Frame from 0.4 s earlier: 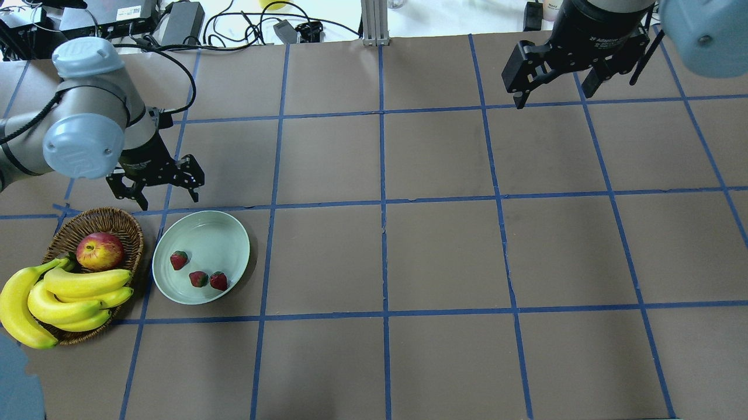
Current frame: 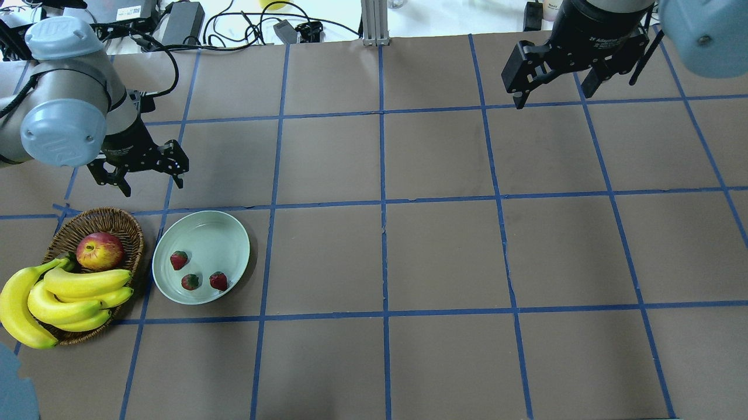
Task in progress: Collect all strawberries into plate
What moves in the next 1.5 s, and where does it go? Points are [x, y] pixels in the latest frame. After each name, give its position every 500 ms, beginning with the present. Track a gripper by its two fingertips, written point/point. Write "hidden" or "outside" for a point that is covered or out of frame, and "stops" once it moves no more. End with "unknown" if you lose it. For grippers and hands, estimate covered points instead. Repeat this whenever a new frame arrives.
robot's left gripper: [132, 195]/[179, 186] [137, 168]/[186, 162] [153, 156]/[206, 151] [165, 149]/[221, 146]

